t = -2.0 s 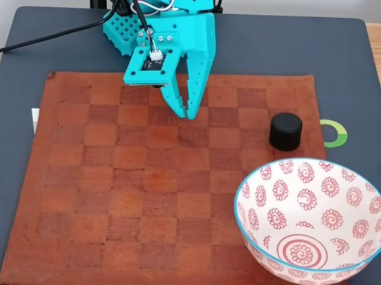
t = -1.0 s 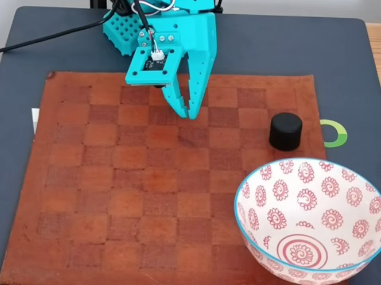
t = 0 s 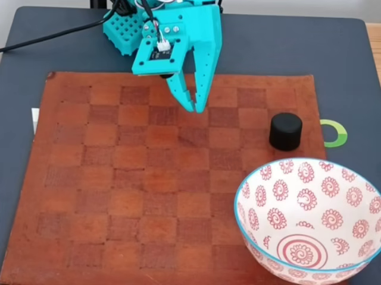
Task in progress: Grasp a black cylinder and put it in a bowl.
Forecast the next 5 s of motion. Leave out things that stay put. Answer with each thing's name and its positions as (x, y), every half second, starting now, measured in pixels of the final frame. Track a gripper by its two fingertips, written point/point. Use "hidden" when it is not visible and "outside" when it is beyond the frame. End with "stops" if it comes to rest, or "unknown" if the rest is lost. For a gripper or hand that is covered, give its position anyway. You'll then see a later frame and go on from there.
teal gripper: (190, 110)/(199, 112) (192, 95)/(202, 96) (192, 79)/(201, 80) (207, 74)/(217, 75) (236, 78)/(249, 79) (279, 86)/(291, 85) (289, 99)/(310, 96) (280, 113)/(320, 108) (273, 128)/(324, 122) (262, 131)/(322, 127) (257, 133)/(317, 129)

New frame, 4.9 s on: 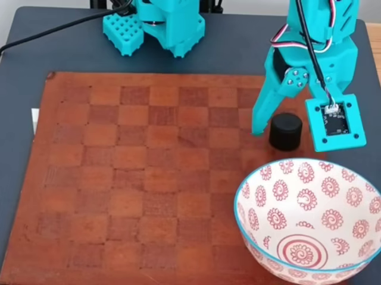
black cylinder: (286, 131) (286, 131) (287, 131) (295, 110) (291, 84) (295, 116) (308, 158) (307, 201) (310, 248) stops
teal gripper: (257, 134)/(319, 129) (260, 129)/(308, 125) (267, 129)/(308, 125) (274, 110)/(316, 106) (268, 83)/(312, 78) (271, 116)/(316, 109) (283, 160)/(330, 150) (280, 190)/(327, 179) (279, 178)/(320, 171) (284, 126)/(296, 127) (240, 69)/(252, 70)

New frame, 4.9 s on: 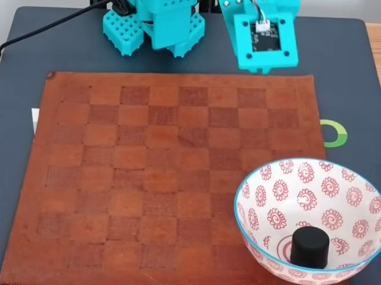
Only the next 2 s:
teal gripper: (253, 72)/(266, 73) (187, 57)/(199, 59) (172, 74)/(182, 77) (175, 94)/(185, 96) (177, 106)/(188, 107)

